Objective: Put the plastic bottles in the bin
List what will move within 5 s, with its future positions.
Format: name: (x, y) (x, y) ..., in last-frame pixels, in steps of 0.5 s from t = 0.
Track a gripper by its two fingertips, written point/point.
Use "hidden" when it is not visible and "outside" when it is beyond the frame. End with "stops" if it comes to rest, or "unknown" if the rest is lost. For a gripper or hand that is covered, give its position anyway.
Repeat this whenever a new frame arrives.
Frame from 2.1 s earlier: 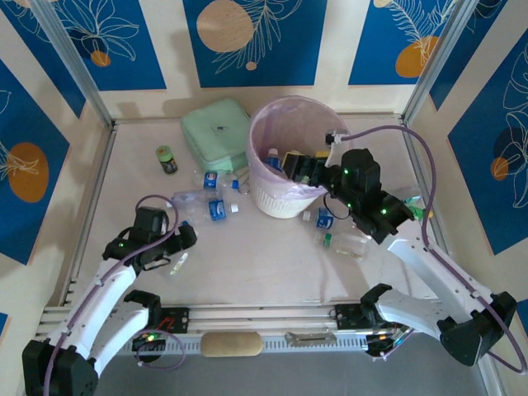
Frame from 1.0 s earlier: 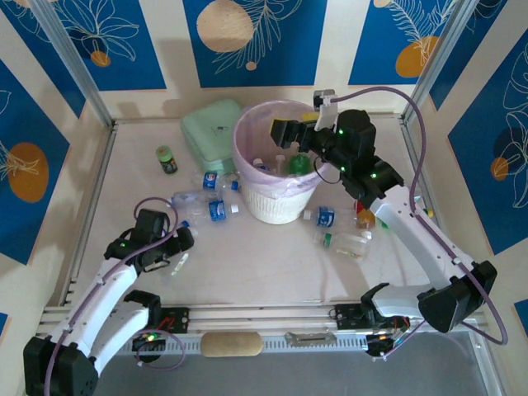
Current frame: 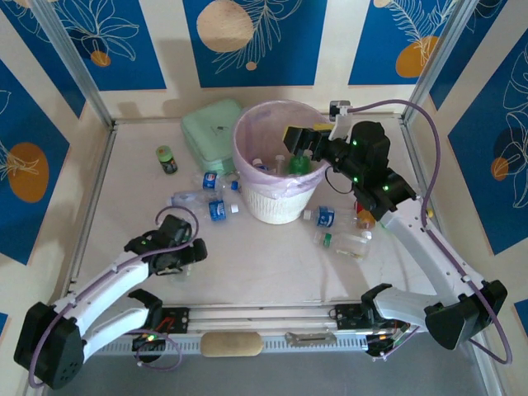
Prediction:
white bin with pink liner: (282, 161) (282, 161) (282, 161) (283, 161) (284, 161) (284, 161) (284, 161) (284, 161) (284, 161) (289, 160) (297, 159)
clear bottle with green label and white cap: (183, 258) (187, 248) (192, 225) (209, 154) (250, 115) (281, 129) (279, 152) (279, 168) (280, 170) (285, 169) (293, 168)
robot's left gripper: (172, 259)/(200, 251) (178, 257)/(193, 255) (183, 230)/(199, 227) (196, 153)/(212, 151) (252, 101)/(266, 102) (278, 129)/(291, 132) (272, 128)/(295, 133) (234, 111)/(262, 118) (221, 152)/(240, 146) (239, 146)/(252, 139) (251, 146)/(263, 139)
robot's right gripper: (289, 127)/(316, 126) (300, 129)/(326, 130) (309, 134)/(335, 138) (317, 152)/(342, 158) (330, 158)/(355, 166) (336, 158)/(360, 167) (335, 158)/(359, 167) (342, 162)/(368, 173) (347, 165)/(373, 177) (373, 176)/(398, 195) (377, 192)/(395, 209)

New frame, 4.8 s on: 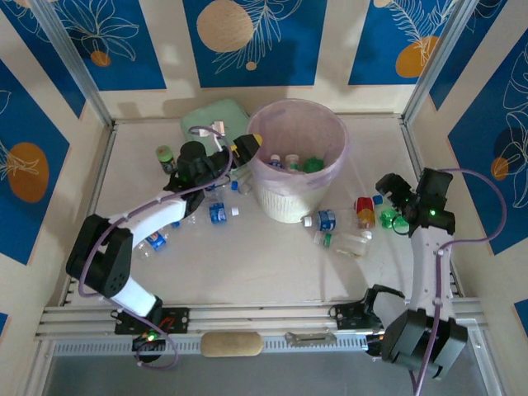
bottle with red and gold label: (365, 217) (365, 217) (365, 217) (364, 216) (363, 213) (375, 174) (358, 128) (312, 126) (285, 147) (276, 164) (274, 167)
robot's left gripper: (248, 146)/(260, 139) (242, 143)/(257, 138) (216, 166)/(233, 159) (210, 175)/(227, 166) (204, 175)/(221, 166) (187, 179)/(205, 167) (171, 191)/(188, 175) (166, 197)/(184, 182) (166, 200)/(183, 184) (166, 202)/(184, 186) (141, 214)/(166, 197)
robot's right gripper: (385, 185)/(406, 206) (363, 194)/(381, 207) (358, 202)/(377, 211) (356, 206)/(374, 213) (357, 204)/(372, 209) (372, 159)/(389, 164) (363, 105)/(380, 108) (297, 106)/(312, 105) (279, 127)/(295, 124) (276, 117)/(305, 112) (290, 138)/(319, 133)

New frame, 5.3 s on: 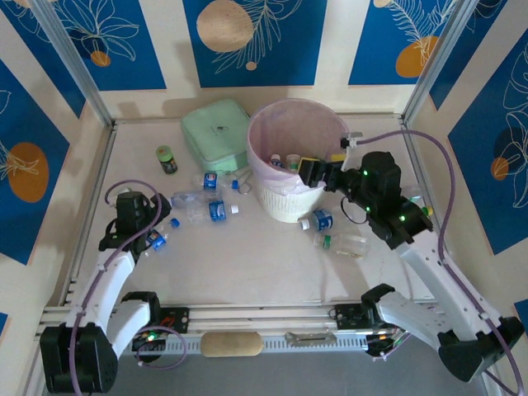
clear Pepsi bottle with blue cap: (157, 238) (157, 238) (160, 242) (163, 247) (166, 247) (169, 245) (172, 242) (164, 211) (193, 150) (269, 108) (302, 132)
robot's left gripper: (135, 221)/(159, 202) (141, 225)/(165, 207) (152, 228)/(174, 210) (147, 240)/(171, 223) (153, 247)/(178, 231) (160, 252)/(182, 241) (165, 249)/(179, 242) (158, 224)/(171, 218) (186, 152)/(198, 148) (266, 108)/(280, 111) (299, 132)/(312, 139)
robot's right gripper: (304, 160)/(333, 156) (313, 162)/(342, 162) (318, 161)/(347, 162) (318, 158)/(346, 160) (319, 160)/(347, 163) (320, 159)/(348, 163) (324, 157)/(352, 163) (330, 157)/(357, 165) (339, 159)/(365, 168) (348, 166)/(374, 177) (353, 171)/(378, 183)

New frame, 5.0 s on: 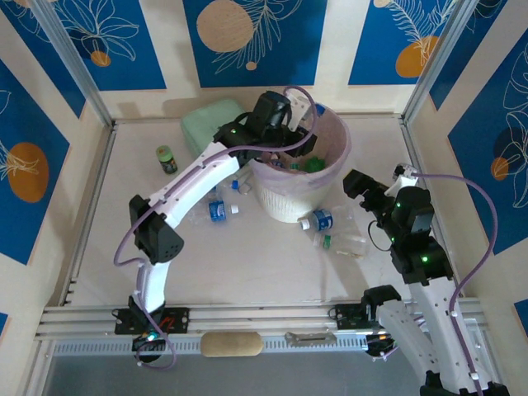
clear Pepsi bottle with blue cap: (302, 132) (314, 161) stops
green bottle with yellow cap: hidden hidden hidden (406, 218) (406, 218) (406, 218) (406, 218) (407, 219) (406, 217) (403, 187) (373, 135)
robot's left gripper: (299, 131)/(312, 139) (291, 138)/(314, 152) (263, 127)/(292, 144) (193, 154)/(226, 160) (187, 185)/(216, 182) (197, 195)/(223, 190) stops
robot's right gripper: (353, 171)/(378, 183) (353, 171)/(378, 184) (373, 168)/(400, 185) (403, 174)/(423, 200) (407, 193)/(420, 221) (401, 202)/(413, 229) (399, 207)/(410, 231) (399, 211)/(408, 232) (399, 214)/(406, 230) (396, 185)/(405, 199) (364, 128)/(376, 137)

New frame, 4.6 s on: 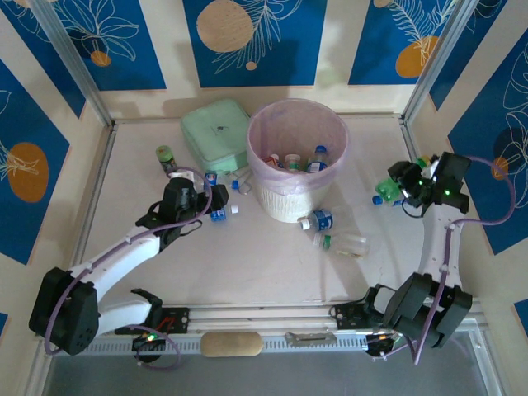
green bottle with yellow cap: (402, 179) (366, 125) (318, 106) (288, 120) (287, 142) (288, 150) (289, 158) stops
robot's left gripper: (197, 197)/(222, 190) (197, 197)/(222, 190) (195, 198)/(220, 191) (193, 200)/(218, 192) (193, 201)/(218, 193) (193, 201)/(217, 193) (192, 201)/(217, 193) (192, 189)/(217, 182) (194, 186)/(220, 182) (198, 198)/(223, 194) (200, 218)/(225, 214)
robot's right gripper: (393, 172)/(402, 186) (356, 121)/(368, 128) (307, 106)/(321, 108) (278, 124)/(294, 121) (278, 144)/(294, 140) (273, 149)/(299, 142) (275, 124)/(306, 119) (319, 127)/(346, 132) (344, 156)/(367, 168) (346, 159)/(368, 173) (346, 159)/(367, 174)

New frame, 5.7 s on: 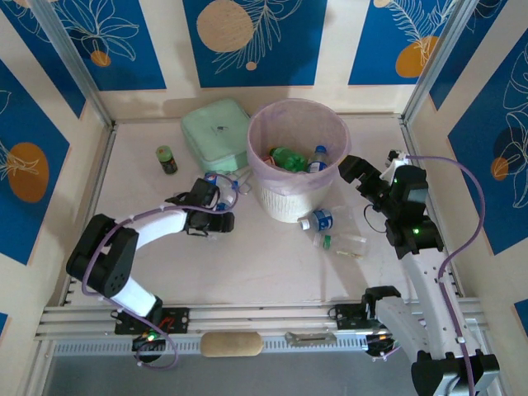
clear bottle with blue label and white cap: (219, 218) (220, 215) (219, 181) (226, 127) (268, 105) (297, 122) (303, 143) (307, 146) stops
robot's left gripper: (207, 222)/(229, 224) (212, 220)/(226, 222) (213, 186)/(228, 188) (224, 132)/(239, 134) (265, 106)/(278, 111) (296, 124)/(308, 133) (297, 146)/(308, 156) (293, 144)/(310, 159) (289, 139)/(312, 158) (246, 122)/(277, 140) (194, 162)/(226, 165)
robot's right gripper: (346, 160)/(366, 175) (346, 160)/(366, 175) (346, 160)/(365, 176) (345, 161)/(364, 176) (347, 163)/(366, 178) (349, 165)/(367, 180) (349, 166)/(367, 182) (349, 166)/(367, 182) (352, 167)/(370, 184) (387, 164)/(403, 187) (402, 175)/(415, 202)

